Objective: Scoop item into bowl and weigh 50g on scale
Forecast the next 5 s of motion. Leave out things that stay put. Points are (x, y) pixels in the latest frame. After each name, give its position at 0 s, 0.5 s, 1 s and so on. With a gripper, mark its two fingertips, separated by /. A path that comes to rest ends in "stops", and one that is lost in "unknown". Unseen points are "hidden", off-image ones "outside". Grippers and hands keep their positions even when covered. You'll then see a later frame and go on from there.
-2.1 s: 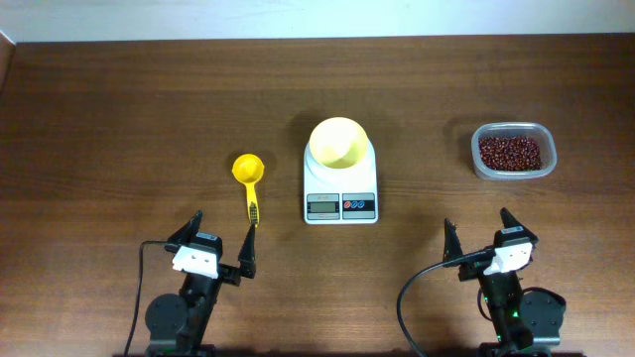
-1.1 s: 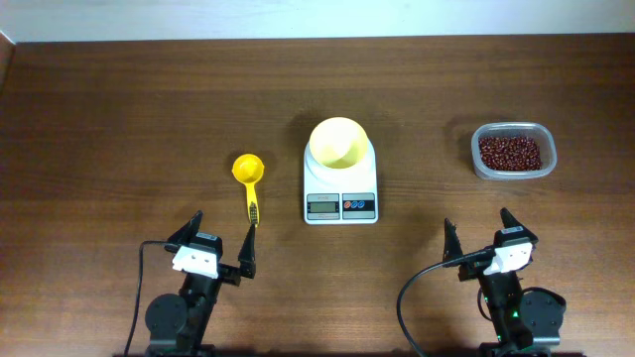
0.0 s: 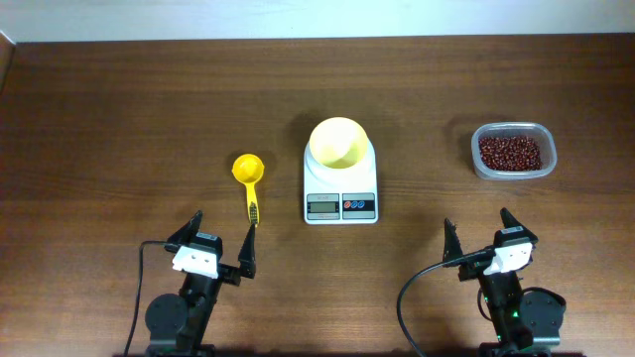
yellow measuring scoop: (249, 181) (249, 181) (249, 181) (249, 181) (249, 181) (249, 181) (248, 181) (247, 173) (251, 149) (263, 131) (291, 124)
robot's left gripper: (202, 213)/(252, 225) (202, 213)/(252, 225) (176, 154)/(234, 164) (204, 142)/(248, 144) (210, 163)/(252, 164) (213, 173)/(254, 175) (218, 172)/(247, 173) (237, 170)/(238, 170) (229, 131)/(229, 131) (244, 143)/(244, 142) (275, 134)/(276, 134)
robot's right gripper: (448, 219)/(500, 210) (448, 219)/(500, 210) (448, 219)/(500, 210) (448, 219)/(500, 210) (448, 219)/(500, 210) (448, 219)/(500, 210) (448, 219)/(500, 210) (448, 219)/(500, 210) (448, 219)/(500, 210) (441, 220)/(488, 208) (378, 167)/(388, 164)

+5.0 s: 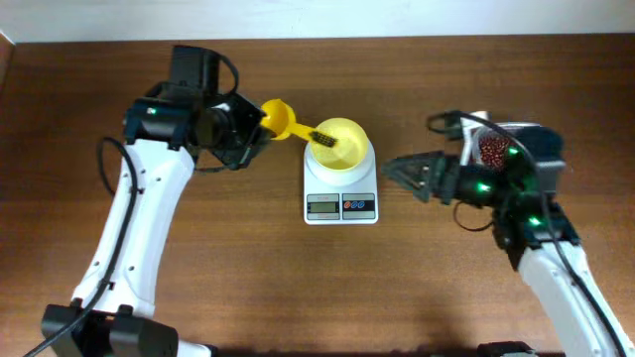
yellow measuring scoop: (290, 124) (316, 129) (342, 134) (357, 137) (357, 137) (358, 136) (359, 135) (360, 133) (362, 132) (403, 123) (470, 113)
robot's left gripper: (269, 136)/(269, 136) (322, 145)/(322, 145) (336, 148)/(337, 148) (338, 150)/(338, 149) (326, 176)/(354, 129) (339, 149)/(339, 149) (338, 150)/(339, 150) (339, 151)/(339, 151) (331, 178)/(351, 127) (242, 188)/(264, 133) (270, 169)/(277, 165)
robot's right gripper: (386, 165)/(397, 159) (352, 161)/(364, 155) (357, 147)/(367, 144) (363, 144)/(364, 143) (365, 141)/(365, 141) (364, 146)/(364, 146) (360, 145)/(365, 144) (363, 141)/(366, 140) (366, 138)/(366, 138) (414, 126)/(414, 127) (471, 112)/(471, 112)

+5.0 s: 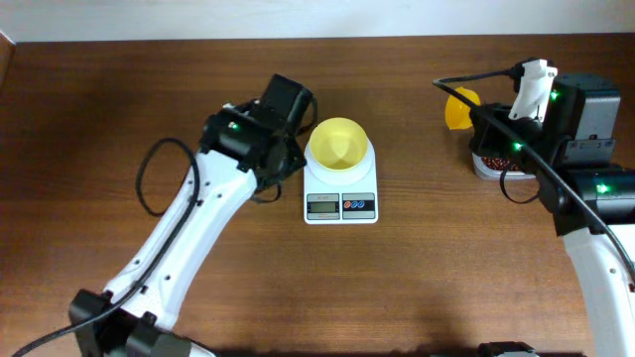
yellow measuring scoop: (470, 113) (470, 117) (477, 135) (481, 145) (484, 152) stops
robot's left gripper: (270, 169)/(277, 165) (356, 199)/(356, 199) (355, 209)/(355, 209) (354, 209)/(354, 209) (352, 205)/(352, 205) (349, 203)/(349, 203) stops
robot's right gripper: (471, 112)/(471, 112) (470, 116)/(471, 116) (477, 132)/(477, 132) (481, 144)/(482, 144) (482, 147)/(482, 147) stops

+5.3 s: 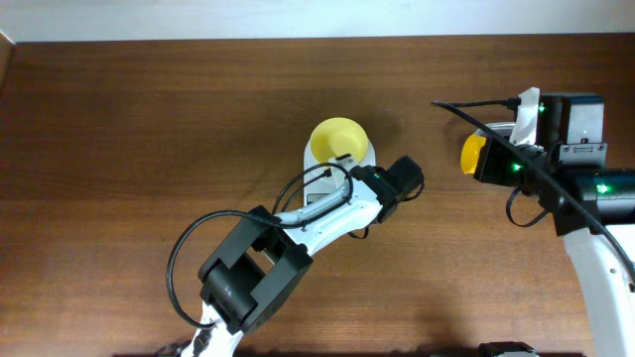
yellow measuring scoop: (484, 156) (484, 156) (484, 156) (484, 156) (485, 156) (486, 156) (487, 156) (491, 154) (488, 156) (488, 166) (486, 172)
robot's left gripper: (345, 207)/(345, 207) (346, 206)/(346, 206) (348, 205)/(348, 205) (349, 205)/(349, 205) (348, 205)/(348, 205) (355, 210)/(355, 210) (343, 206)/(343, 206) (298, 169)/(342, 194) (277, 154)/(317, 186) stops
robot's right gripper: (481, 152)/(482, 152) (481, 152)/(482, 152) (481, 152)/(482, 152) (481, 151)/(482, 151) (481, 151)/(482, 151) (481, 151)/(482, 151) (485, 152)/(486, 152) (488, 148)/(488, 148) (486, 152)/(486, 152) (485, 168)/(485, 168) (481, 169)/(481, 169)

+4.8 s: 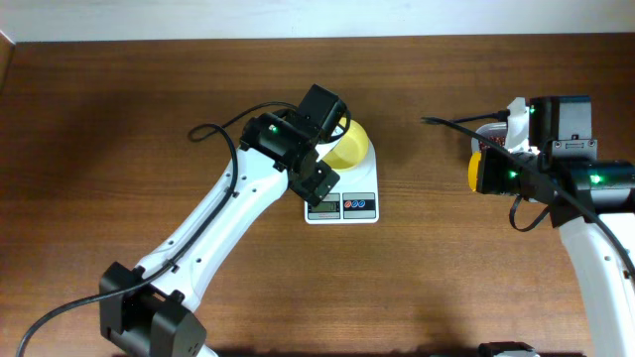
yellow measuring scoop: (487, 172) (485, 172) (482, 173) (481, 174) (484, 173) (511, 155) (541, 134) (541, 143) (521, 150) (521, 150) (528, 146)
robot's left gripper: (277, 153)/(317, 186) (277, 153)/(317, 186) (310, 131)/(349, 168) (288, 170)/(325, 206) (298, 174)/(331, 214) stops
robot's right gripper: (485, 167)/(485, 167) (479, 171)/(480, 171) (479, 171)/(479, 171) (479, 167)/(480, 167) (479, 167)/(480, 168) (537, 143)/(537, 143) (544, 127)/(544, 127) (549, 130)/(549, 130) (516, 146)/(516, 146) (527, 150)/(527, 150) (545, 145)/(545, 145)

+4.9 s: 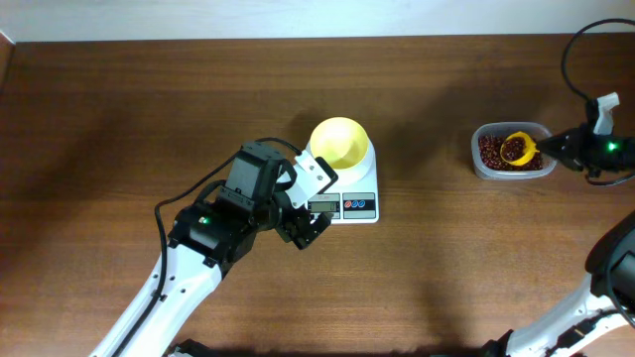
yellow measuring scoop: (527, 149) (535, 135) (468, 126) (365, 144) (368, 130) (359, 125) (350, 137) (352, 144) (418, 130) (485, 117) (551, 103)
robot's right gripper: (539, 146)/(539, 146) (551, 136)/(551, 136) (483, 125)/(483, 125) (379, 137)/(379, 137) (379, 126)/(379, 125) (370, 124)/(370, 124) (357, 135)/(357, 135) (364, 146)/(364, 146) (364, 132)/(364, 132) (377, 107)/(377, 107) (551, 91)/(551, 91)

